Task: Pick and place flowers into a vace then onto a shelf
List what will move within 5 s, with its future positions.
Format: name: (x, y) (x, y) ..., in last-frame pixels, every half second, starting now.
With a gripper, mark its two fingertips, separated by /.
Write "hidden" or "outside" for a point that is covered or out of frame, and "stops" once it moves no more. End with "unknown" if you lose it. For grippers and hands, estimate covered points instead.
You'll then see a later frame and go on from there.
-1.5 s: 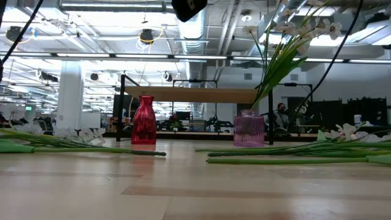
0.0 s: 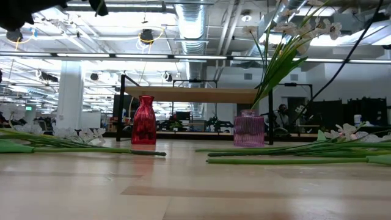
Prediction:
dark red tulip: (100, 6) (121, 10) (142, 14) (164, 18) (149, 17) (135, 16) (130, 12) (125, 9) (126, 9) (123, 7) (122, 6)
robot's left gripper: outside outside (156, 7)/(156, 7) (162, 26)/(162, 26) (159, 14)/(159, 14) outside outside outside outside outside outside

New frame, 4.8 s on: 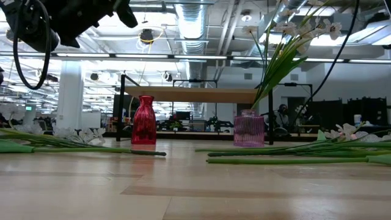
dark red tulip: (117, 4) (130, 9) (143, 14) (155, 19) (159, 19) (156, 19) (148, 22) (147, 26) (147, 29) (147, 31) (160, 46)
robot's left gripper: outside outside outside outside outside outside (150, 5)/(150, 5) (147, 34)/(147, 34) (145, 36)/(145, 36) (147, 43)/(147, 43) (158, 67)/(158, 67)

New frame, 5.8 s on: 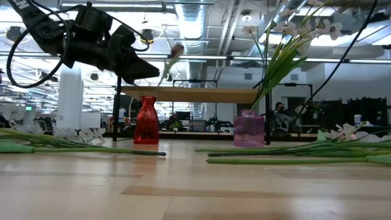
robot's left gripper: (159, 74)/(159, 72) (139, 12)/(136, 7) outside outside outside outside outside stops
robot's right gripper: outside outside outside outside outside outside outside outside outside outside/(390, 147) (385, 162)/(367, 153)

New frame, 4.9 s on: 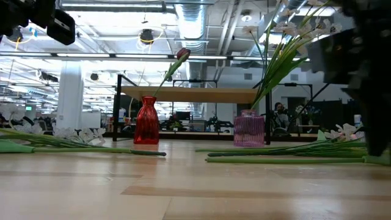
red-orange flower with thick green stem: (323, 160) (322, 160) (323, 161) hidden hidden hidden hidden (299, 27) (307, 25) (350, 12) (368, 7)
white blossom spray with green leaves: (327, 147) (327, 147) (329, 147) (325, 149) (322, 151) (322, 154) (328, 156) stops
robot's right gripper: outside/(376, 153) outside/(377, 168) outside/(390, 171) (358, 79)/(357, 79) (312, 21)/(312, 22) outside outside outside (370, 14)/(370, 14) outside outside

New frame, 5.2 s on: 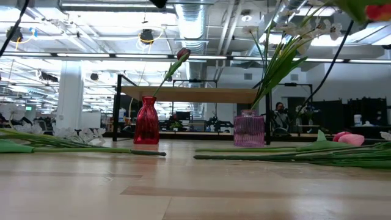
red-orange flower with thick green stem: (364, 9) (352, 10) (341, 11) (332, 9) (326, 5) (322, 2) (328, 2) hidden hidden hidden hidden
robot's left gripper: outside outside outside outside outside (195, 2)/(195, 2) (191, 21)/(191, 21) outside outside outside outside
robot's right gripper: outside outside (296, 1)/(296, 2) outside outside outside outside outside outside outside outside

